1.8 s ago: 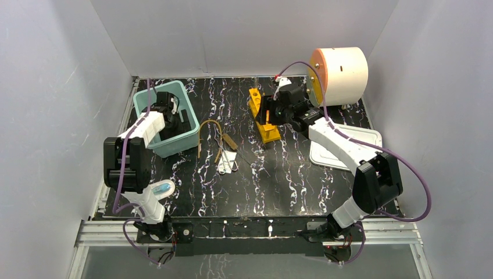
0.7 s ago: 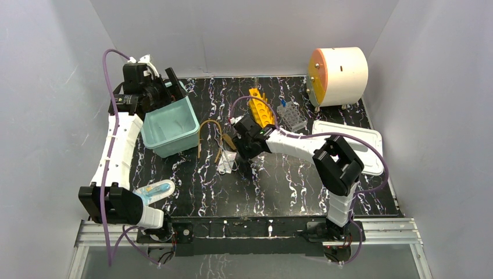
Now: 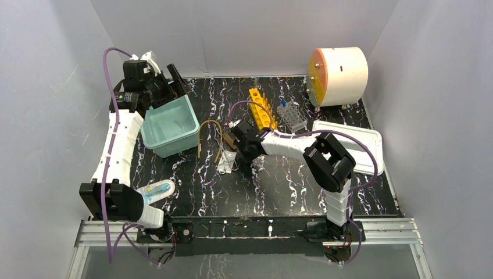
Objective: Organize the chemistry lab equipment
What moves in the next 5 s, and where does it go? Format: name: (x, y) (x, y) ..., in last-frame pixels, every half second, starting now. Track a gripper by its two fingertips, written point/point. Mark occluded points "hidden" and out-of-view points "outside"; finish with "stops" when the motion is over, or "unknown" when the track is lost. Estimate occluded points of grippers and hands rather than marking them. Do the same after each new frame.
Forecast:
brown test-tube brush: (233, 145) (236, 139) (234, 98) (229, 83) (226, 80) (210, 78) hidden hidden hidden (154, 126) (153, 126)
robot's left gripper: (171, 98)/(190, 89) (176, 98)/(194, 87) (194, 99)/(209, 89) (226, 100)/(233, 93) (234, 95)/(235, 93) (224, 86)/(225, 86) (169, 106)/(170, 106) (160, 128)/(161, 128) (154, 133)/(156, 133) (148, 121)/(158, 118) (161, 98)/(178, 90)
robot's right gripper: (247, 159)/(250, 158) (250, 155)/(250, 155) (244, 118)/(244, 118) (234, 105)/(234, 105) (230, 110)/(230, 110) (232, 105)/(240, 106) (242, 104)/(251, 104) (244, 106)/(253, 106) (245, 106)/(254, 106) (244, 110)/(254, 109) (225, 141)/(236, 136)

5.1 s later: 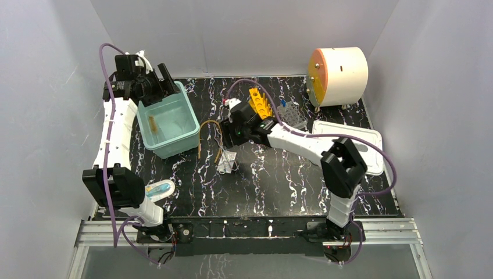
metal crucible tongs: (225, 157) (225, 157) (225, 157) (225, 157) (227, 157) (234, 156) (234, 142) (232, 140) (230, 140) (212, 125) (183, 110)
robot's left gripper: (162, 99)/(179, 90) (164, 105)/(182, 93) (161, 108)/(181, 96) (159, 108)/(179, 97) (162, 108)/(183, 96) (172, 105)/(191, 94) (211, 120)/(226, 115) (230, 132)/(237, 130) (236, 131)/(237, 131) (218, 109)/(219, 109) (162, 98)/(163, 97)
robot's right gripper: (224, 142)/(236, 137) (217, 140)/(229, 136) (211, 127)/(218, 125) (215, 130)/(219, 129) (216, 129)/(217, 128) (226, 117)/(227, 117) (240, 105)/(241, 105) (236, 103)/(237, 103) (236, 104)/(237, 105) (246, 83)/(258, 86) (248, 87)/(260, 89)

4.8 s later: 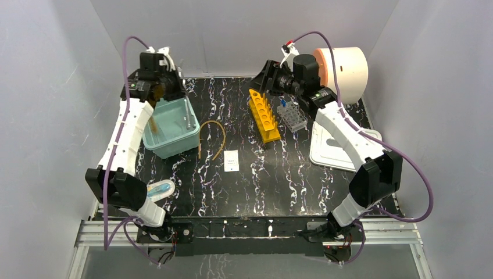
metal crucible tongs: (186, 106) (179, 115) (171, 124) (166, 128) (165, 129) (164, 129) (163, 129) stops
robot's left gripper: (187, 94)/(188, 93) (158, 102)/(158, 101) (165, 118)/(166, 118) (165, 124)/(167, 123) (156, 125)/(165, 122) (157, 123)/(166, 119) (154, 131)/(162, 127) (149, 125)/(162, 119) (157, 103)/(172, 94) (169, 102)/(185, 94) (172, 103)/(188, 96)
robot's right gripper: (248, 84)/(259, 86) (248, 89)/(259, 91) (247, 93)/(258, 94) (246, 97)/(257, 98) (243, 102)/(254, 103) (238, 108)/(249, 108) (238, 109)/(250, 109) (233, 116)/(245, 114) (226, 147)/(238, 140) (231, 167)/(243, 160) (236, 162)/(239, 160)

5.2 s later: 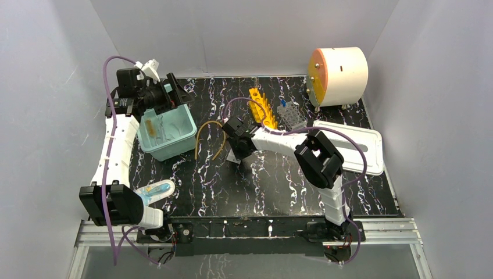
small white packet: (235, 154) (237, 138) (238, 123) (234, 126) (223, 122) (188, 107) (166, 115) (156, 127) stops
robot's left gripper: (177, 105)/(193, 98) (191, 111)/(206, 103) (216, 125)/(227, 116) (230, 128)/(233, 124) (230, 122)/(230, 122) (185, 100)/(185, 100) (163, 114)/(163, 113) (150, 128)/(151, 127) (148, 125)/(154, 122) (149, 99)/(165, 90) (178, 94)/(192, 86)
robot's right gripper: (240, 158)/(240, 158) (241, 144)/(241, 144) (241, 130)/(241, 130) (238, 133)/(238, 133) (238, 132)/(245, 128) (244, 125)/(252, 121) (244, 128)/(253, 124) (241, 124)/(250, 121) (241, 124)/(250, 120) (226, 129)/(237, 124) (225, 133)/(237, 129)

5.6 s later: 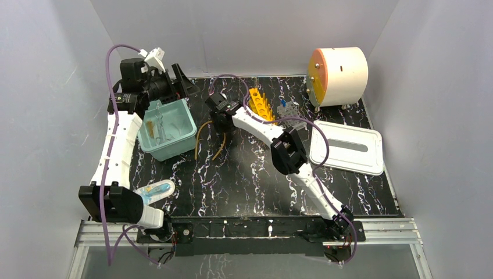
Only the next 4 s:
amber rubber tube: (210, 137) (210, 137) (221, 137) (233, 113) (223, 117) (229, 112) (225, 107) (177, 88) (165, 108)
robot's left gripper: (183, 94)/(199, 89) (177, 99)/(195, 92) (166, 103)/(186, 93) (196, 95)/(211, 93) (214, 105)/(222, 108) (220, 107)/(220, 107) (209, 96)/(210, 96) (160, 78)/(161, 78) (160, 94)/(161, 94)
robot's right gripper: (221, 134)/(229, 131) (225, 133)/(225, 133) (239, 127)/(239, 127) (238, 100)/(238, 100) (234, 95)/(234, 95) (235, 95)/(235, 95) (233, 99)/(245, 89) stops

